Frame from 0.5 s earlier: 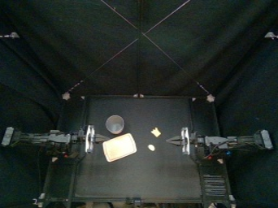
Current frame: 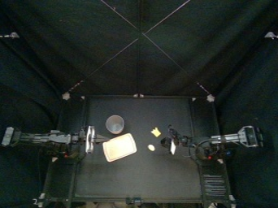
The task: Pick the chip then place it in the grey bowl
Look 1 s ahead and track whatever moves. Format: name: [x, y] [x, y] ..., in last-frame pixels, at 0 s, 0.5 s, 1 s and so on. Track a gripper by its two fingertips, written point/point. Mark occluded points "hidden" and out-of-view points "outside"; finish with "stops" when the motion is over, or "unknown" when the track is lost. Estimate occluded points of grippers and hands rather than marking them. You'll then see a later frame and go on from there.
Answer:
right gripper: [161, 145]/[161, 140] [154, 149]/[152, 142] [153, 150]/[151, 143]

